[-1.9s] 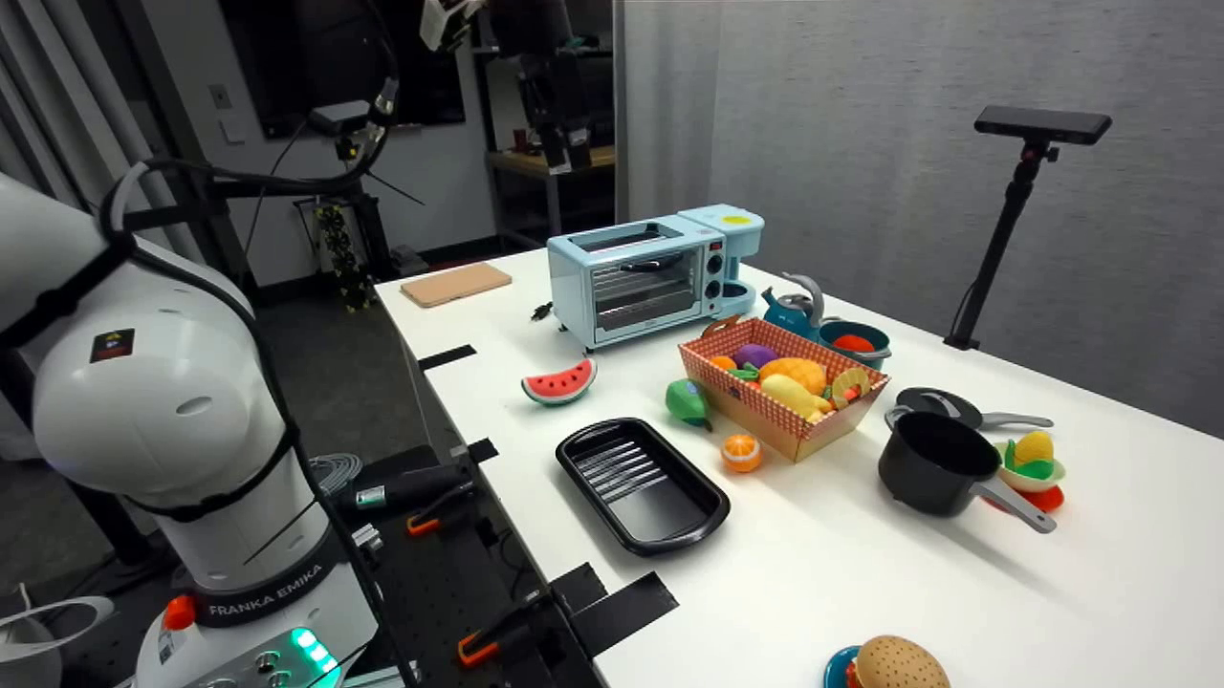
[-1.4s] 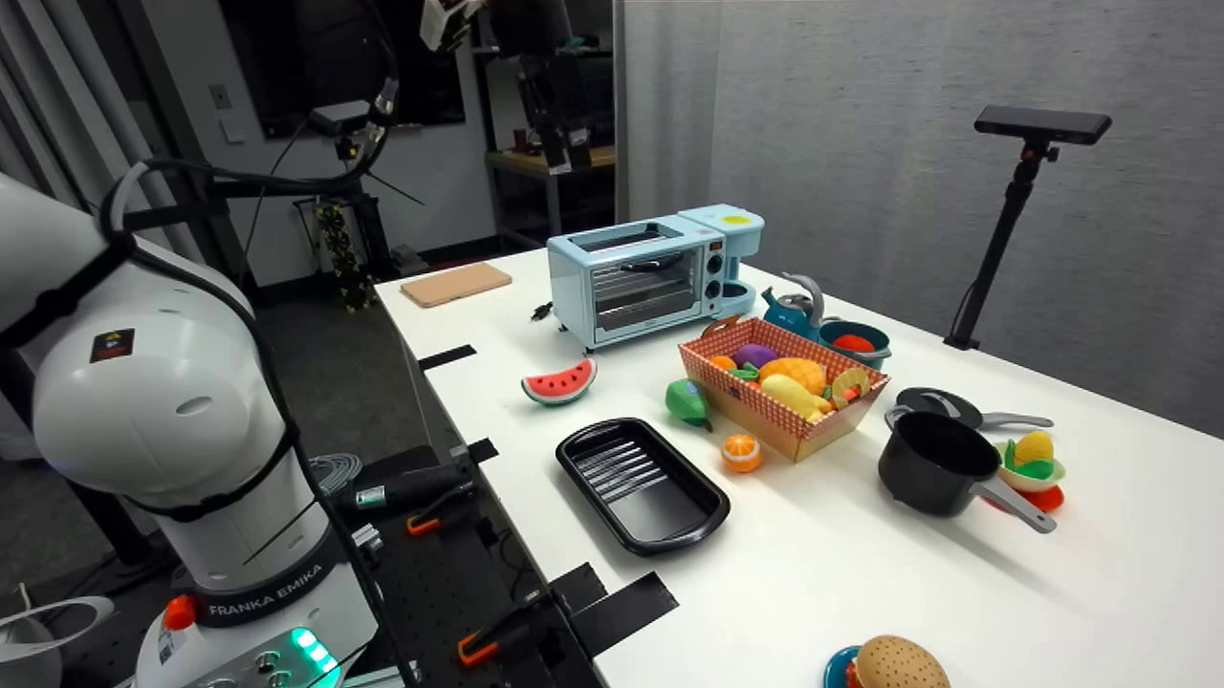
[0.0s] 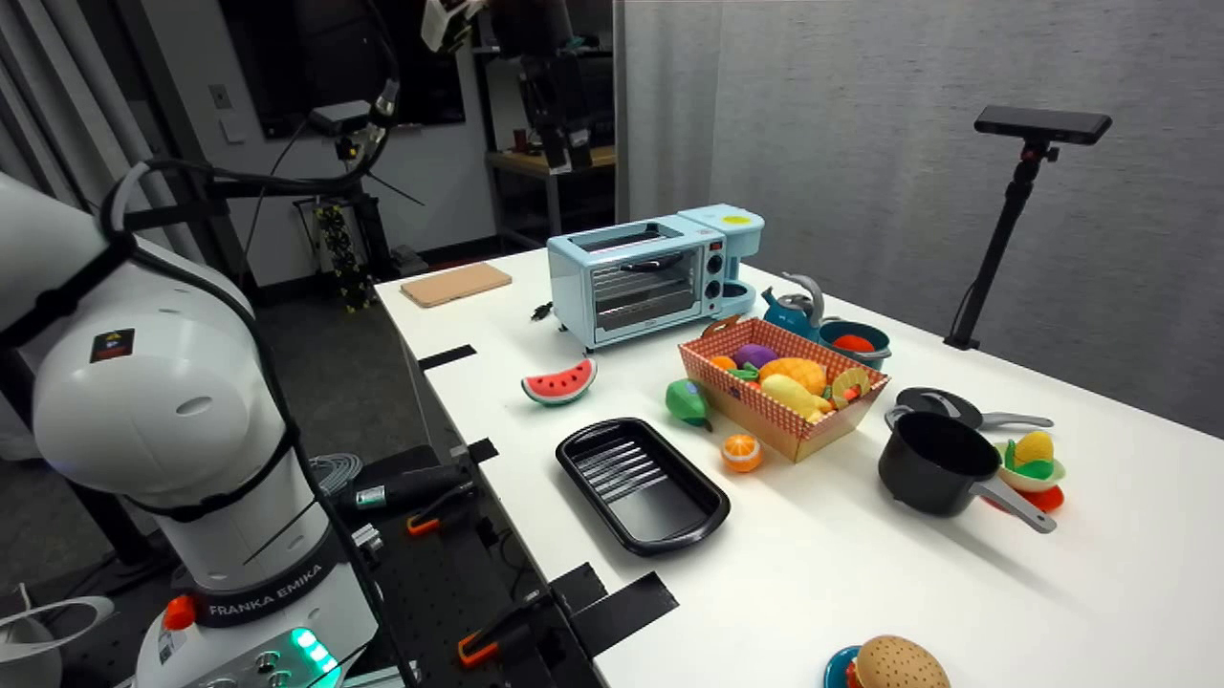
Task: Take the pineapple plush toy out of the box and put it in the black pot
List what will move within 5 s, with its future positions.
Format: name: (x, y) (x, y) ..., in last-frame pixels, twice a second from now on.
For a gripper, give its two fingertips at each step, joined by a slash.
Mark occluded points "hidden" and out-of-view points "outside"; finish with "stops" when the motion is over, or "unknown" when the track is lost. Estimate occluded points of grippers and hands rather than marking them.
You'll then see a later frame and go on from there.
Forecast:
gripper: (585, 166)/(562, 165) (608, 171)/(586, 164) (634, 196)/(620, 180) (648, 216)/(642, 193) (663, 213)/(659, 190) (667, 211)/(664, 188) (672, 204)/(667, 181) (697, 210)/(691, 186) (737, 225)/(728, 199) (766, 235)/(749, 212) (774, 238)/(755, 216)

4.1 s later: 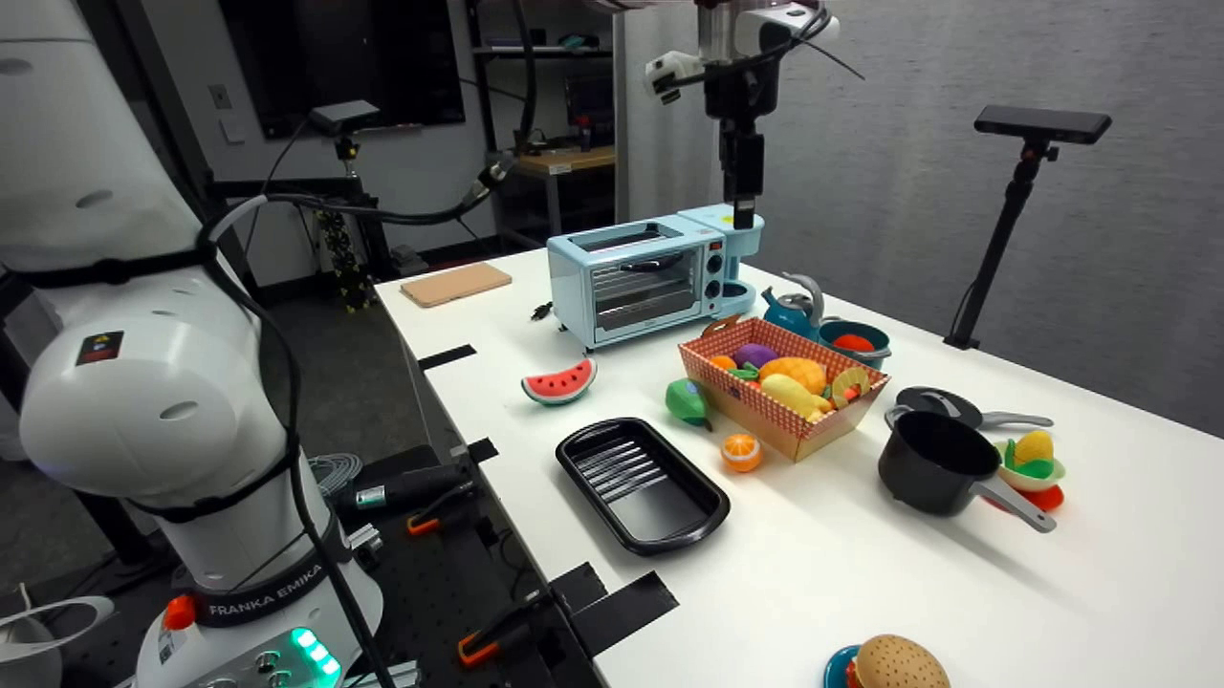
gripper: (746, 227)/(735, 203) (771, 237)/(753, 215) (774, 238)/(755, 216) (764, 274)/(746, 251) (754, 326)/(737, 303) (776, 330)/(756, 309) (788, 332)/(765, 314) (796, 339)/(771, 323) (808, 343)/(781, 328) (809, 358)/(781, 344) (813, 375)/(783, 361)

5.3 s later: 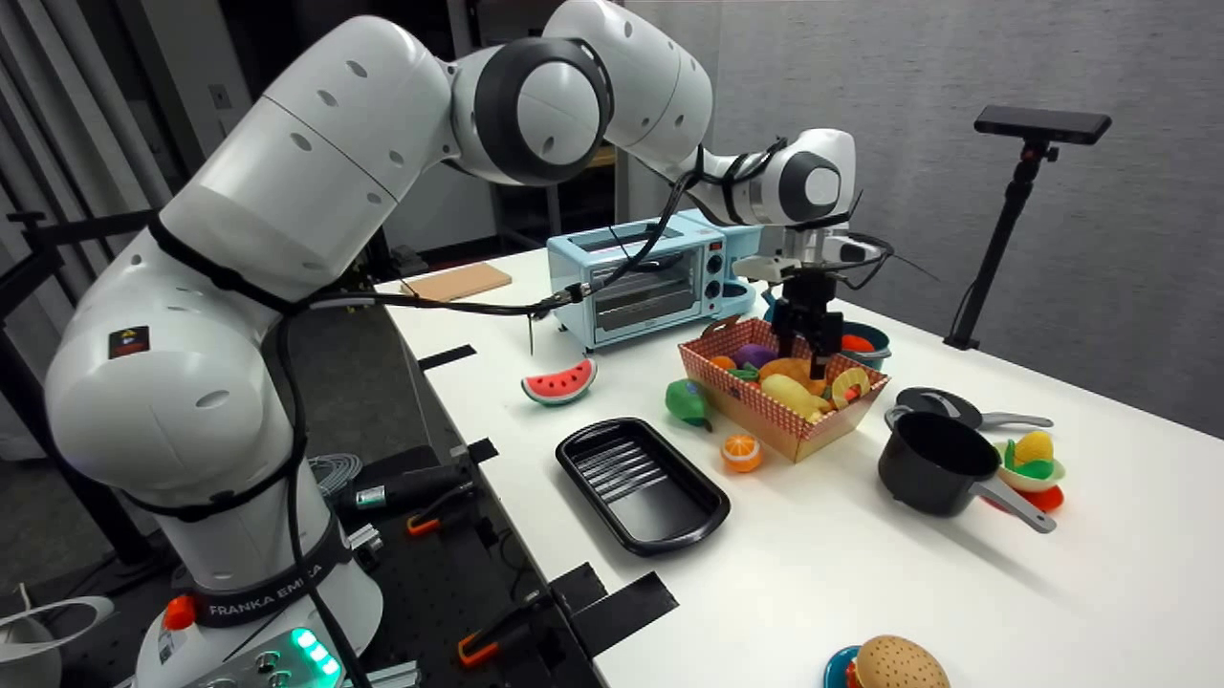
pineapple plush toy: (784, 376) (784, 376) (788, 376) (787, 365) (786, 354) (783, 338) (781, 323) (784, 323) (792, 327) (807, 334) (825, 333)
gripper: (817, 378)/(786, 364) (818, 379)/(792, 367) (814, 378)/(805, 374) (811, 373)/(807, 371) (811, 346)/(808, 344) (809, 329)/(805, 328) (810, 317)/(807, 315) (809, 316)/(807, 314) (824, 325)/(822, 322) (838, 333)/(836, 330) (857, 333)/(855, 330)

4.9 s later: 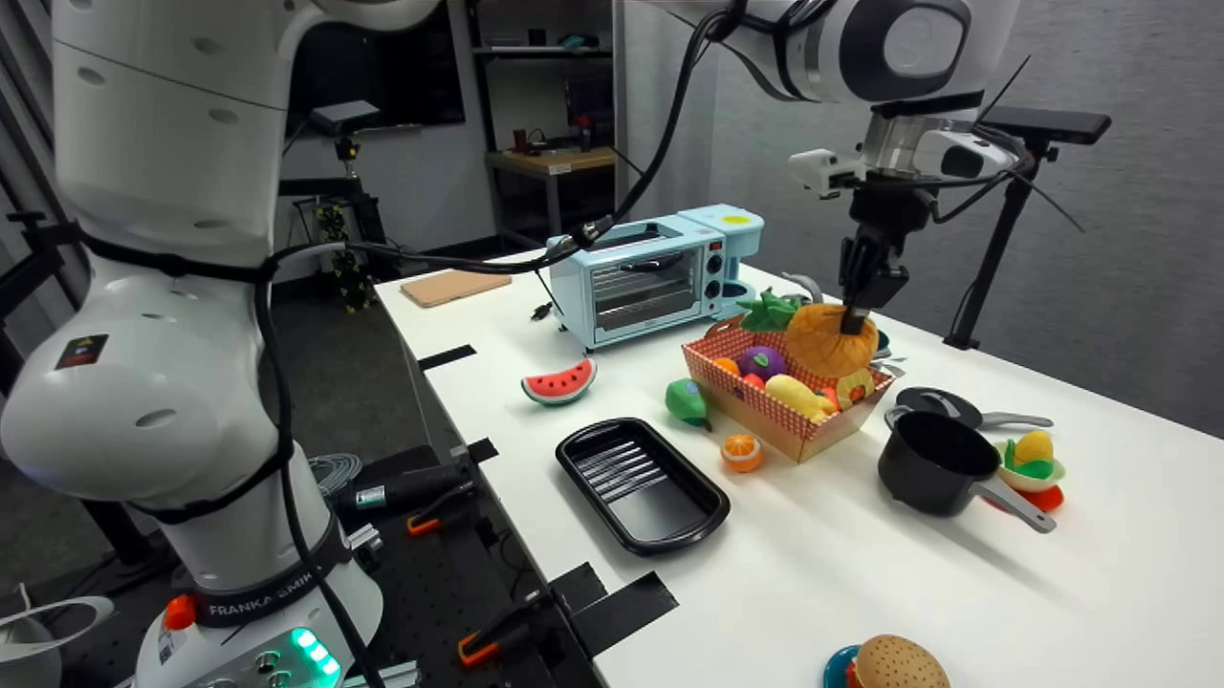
pineapple plush toy: (817, 336) (847, 324) (866, 317) (877, 322) (888, 327) (900, 332) (919, 334) (922, 336) (917, 374) (957, 437) (967, 441)
gripper: (849, 335)/(847, 331) (882, 327)/(879, 323) (901, 319)/(899, 315) (921, 320)/(919, 315) (930, 330)/(927, 326) (934, 337)/(931, 333) (956, 339)/(953, 335) (958, 341)/(955, 336) (958, 345)/(943, 323) (964, 343)/(938, 305) (948, 340)/(922, 303)

